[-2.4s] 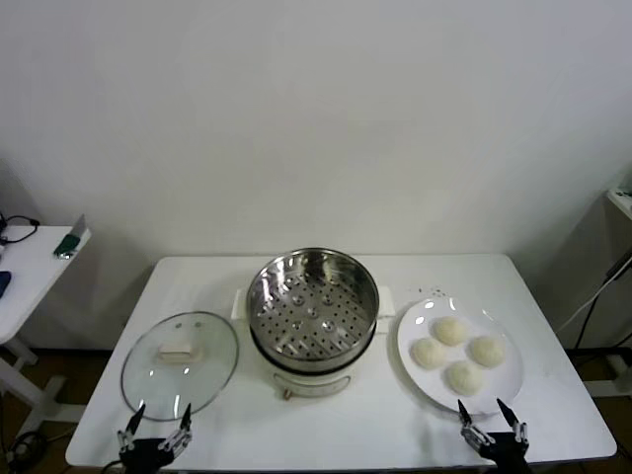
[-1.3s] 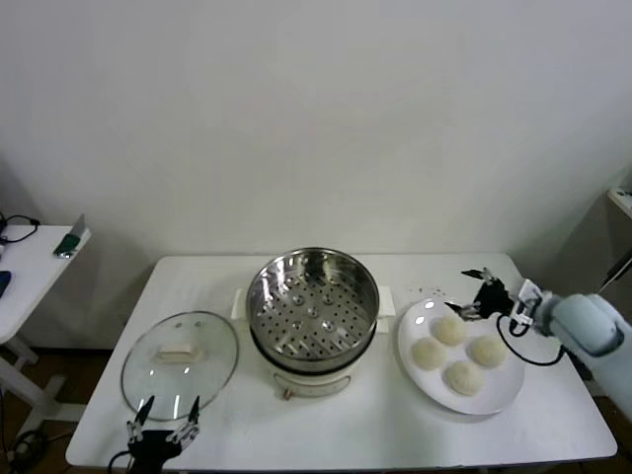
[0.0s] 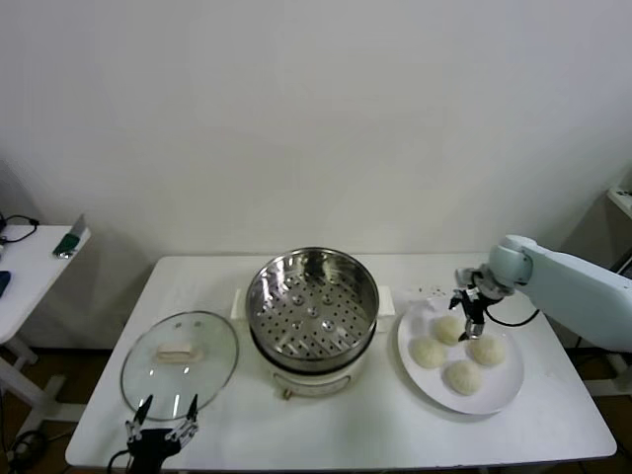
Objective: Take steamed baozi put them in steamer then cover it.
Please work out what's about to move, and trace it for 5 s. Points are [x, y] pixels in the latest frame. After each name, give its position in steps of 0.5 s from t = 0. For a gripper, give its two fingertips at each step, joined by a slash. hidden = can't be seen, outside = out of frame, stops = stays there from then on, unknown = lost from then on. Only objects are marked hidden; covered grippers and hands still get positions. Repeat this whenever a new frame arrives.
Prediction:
white baozi: [449, 331] [448, 330] [445, 326] [421, 277] [356, 268] [324, 280] [314, 282] stops
robot's left gripper: [150, 394]/[194, 393] [150, 394]/[194, 393] [150, 395]/[193, 393] [150, 392]/[194, 391] [150, 386]/[194, 384] [153, 386]/[197, 384] [153, 386]/[197, 383] [157, 385]/[201, 383] [161, 382]/[204, 381] [160, 383]/[203, 381] [157, 386]/[201, 383]
robot's right gripper: [451, 310]/[459, 342] [450, 314]/[457, 344] [447, 313]/[453, 338] [407, 254]/[423, 278] [331, 262]/[360, 274] [307, 282]/[335, 284] [300, 280]/[330, 282] [313, 260]/[348, 269] [415, 261]/[440, 293] [446, 322]/[460, 360] [439, 331]/[447, 367]

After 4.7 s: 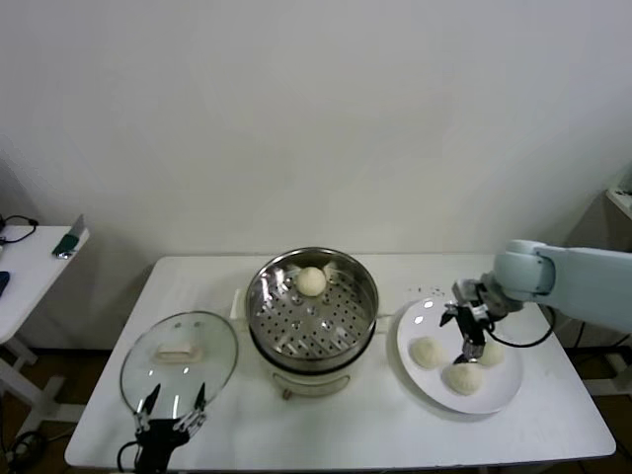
white baozi: [428, 353] [428, 352] [428, 348] [428, 329] [383, 272] [345, 273] [313, 292] [280, 310] stops
robot's right gripper: [444, 329]/[455, 367] [435, 334]/[442, 369] [428, 338]/[432, 366] [429, 316]/[435, 343] [378, 248]/[382, 278] [307, 274]/[310, 304] [286, 294]/[289, 322] [283, 291]/[287, 326] [349, 264]/[358, 301] [458, 309]/[474, 348] [474, 348]/[489, 388]

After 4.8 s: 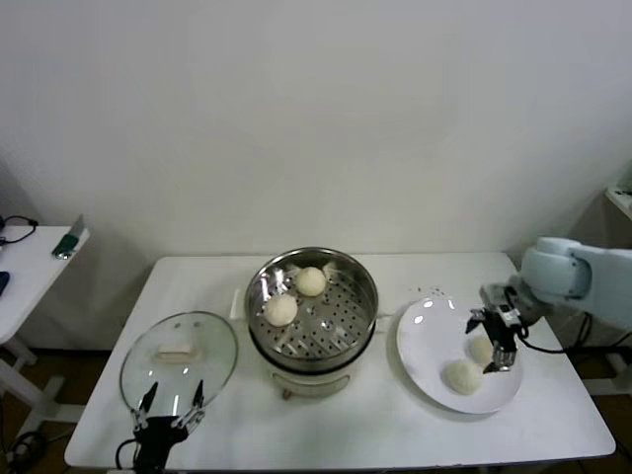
white baozi: [463, 377] [464, 377] [464, 376] [461, 369] [451, 326] [368, 266] [324, 321] [317, 338] stops
robot's right gripper: [472, 339]/[488, 379] [473, 355]/[485, 394] [464, 360]/[474, 398] [460, 361]/[469, 393] [442, 302]/[458, 331] [348, 262]/[379, 282] [309, 317]/[344, 326] [303, 335]/[336, 342] [297, 331]/[337, 340] [352, 271]/[388, 295] [463, 278]/[485, 314]

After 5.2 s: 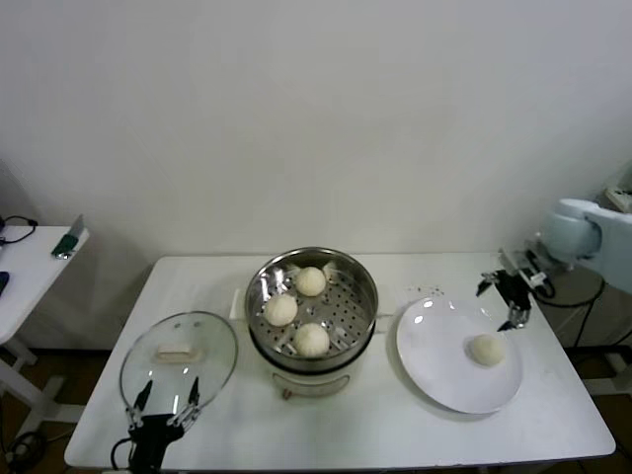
white baozi: [487, 351] [487, 351] [483, 342] [478, 334] [463, 323] [405, 305] [347, 287] [340, 302] [340, 309] stops
robot's left gripper: [150, 379]/[195, 376] [149, 382]/[194, 378] [147, 385]/[192, 381] [148, 384]/[193, 380] [151, 382]/[196, 378] [154, 378]/[199, 375] [152, 378]/[197, 375] [151, 378]/[196, 375] [151, 377]/[196, 374] [149, 376]/[194, 372] [144, 361]/[190, 360]
robot's right gripper: [484, 301]/[503, 337] [496, 329]/[508, 365] [487, 331]/[496, 366] [483, 335]/[490, 362] [464, 302]/[472, 326] [389, 241]/[397, 268] [347, 272]/[356, 298] [343, 292]/[350, 317] [342, 293]/[349, 323] [332, 258]/[333, 295] [364, 187]/[342, 215]

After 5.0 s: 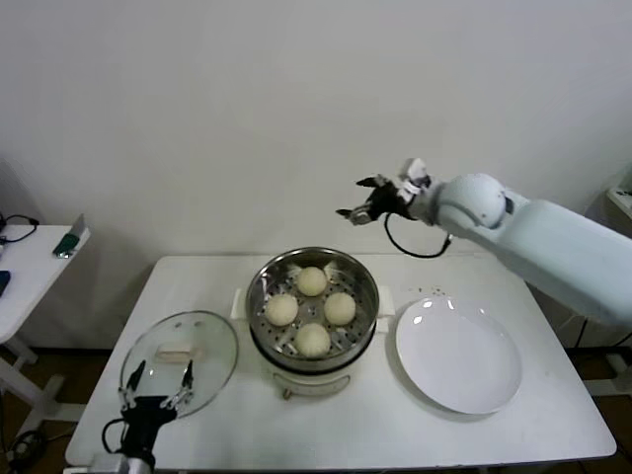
glass lid with cream handle: [180, 365] [180, 365] [180, 365] [180, 365] [180, 365] [180, 365] [179, 365] [178, 365] [170, 355] [158, 339] [160, 293]
robot's left gripper: [144, 361]/[190, 360] [140, 350]/[187, 352] [138, 343]/[185, 349] [131, 340]/[175, 354] [145, 347]/[166, 366] [161, 340]/[170, 359] [163, 328]/[171, 348] [166, 334]/[169, 343] [166, 336]/[166, 338] [148, 312]/[149, 314] [128, 257]/[130, 260]
robot's right gripper: [364, 187]/[342, 215] [453, 216]/[422, 235] [500, 296]/[464, 306] [524, 340]/[485, 342] [527, 348]/[487, 348] [531, 355]/[489, 354] [529, 357]/[487, 356] stops

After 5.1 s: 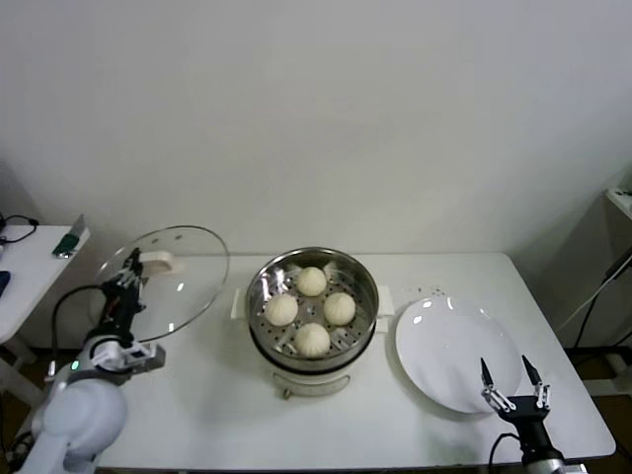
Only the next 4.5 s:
glass lid with cream handle: [160, 283] [223, 284] [289, 291] [319, 298] [319, 301] [312, 303] stops
robot's left gripper: [133, 251]/[135, 253] [194, 245]/[196, 248] [272, 255]/[274, 258] [305, 259]/[306, 262] [307, 266]/[308, 269] [303, 268]/[303, 270] [303, 268]/[303, 271] [304, 266]/[306, 278] [288, 259]/[301, 287] [211, 276]/[250, 298]

